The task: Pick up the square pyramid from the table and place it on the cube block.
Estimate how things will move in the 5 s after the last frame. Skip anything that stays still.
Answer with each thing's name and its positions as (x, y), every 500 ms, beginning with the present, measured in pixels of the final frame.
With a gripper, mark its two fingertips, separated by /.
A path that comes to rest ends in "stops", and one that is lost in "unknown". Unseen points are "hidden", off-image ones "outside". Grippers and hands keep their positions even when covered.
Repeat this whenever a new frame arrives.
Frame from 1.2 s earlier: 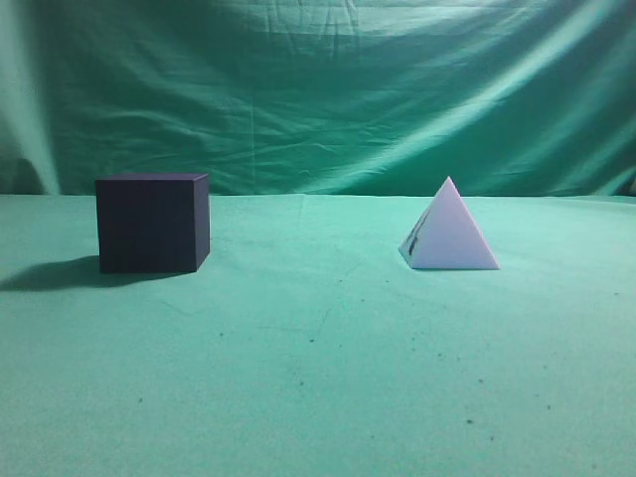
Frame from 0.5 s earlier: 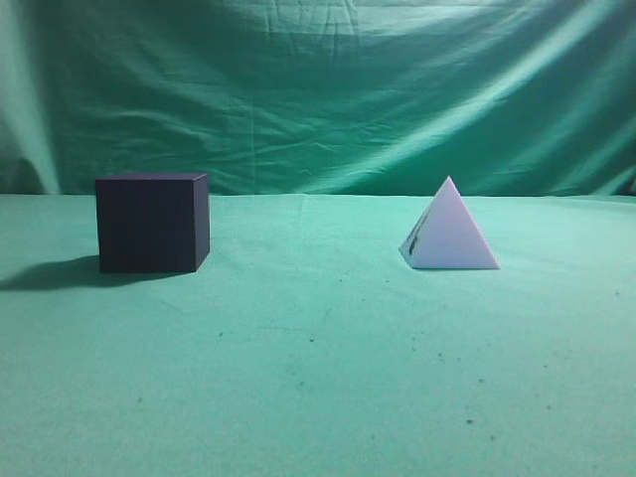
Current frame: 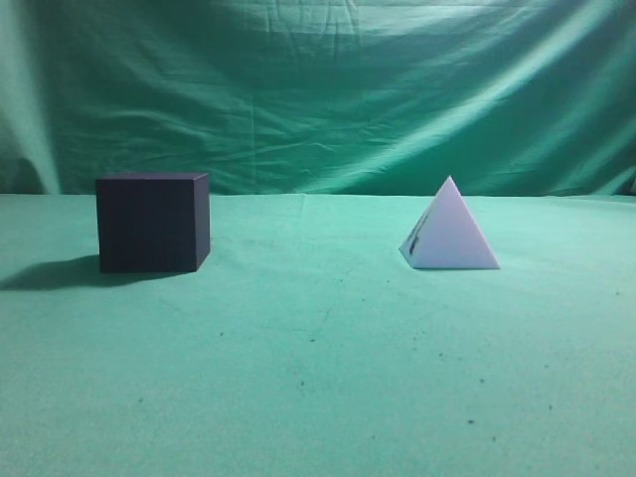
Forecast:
pale lilac square pyramid: (449, 236) (449, 236) (449, 236) (449, 236) (448, 236) (446, 236) (439, 222) (422, 192) (321, 153) (220, 115) (160, 117)
black two-finger gripper: outside outside outside (483, 35)/(528, 52) (452, 119)/(510, 129) (421, 203)/(492, 207) (403, 231)/(475, 231) (393, 197)/(454, 195) (293, 153)/(354, 153) (193, 108)/(253, 110) (135, 110)/(192, 109)

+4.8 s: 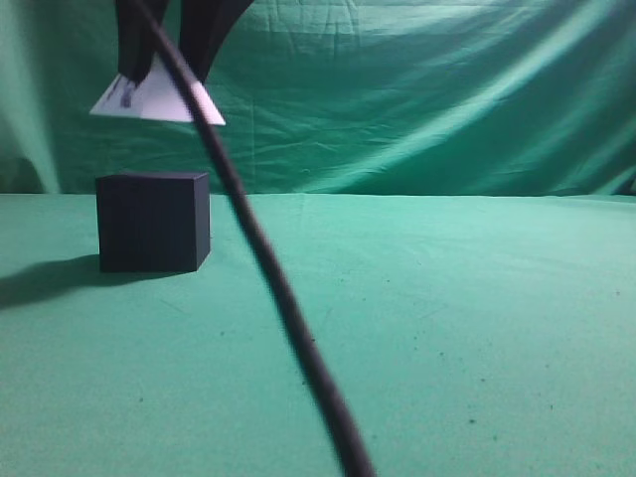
pale lilac square pyramid: (159, 91) (160, 138) (158, 141) (153, 145) stops
black two-finger gripper: (133, 81)/(193, 84) (136, 134)/(191, 129) (133, 138)/(188, 133) (123, 145)/(184, 140) outside outside outside outside outside outside outside

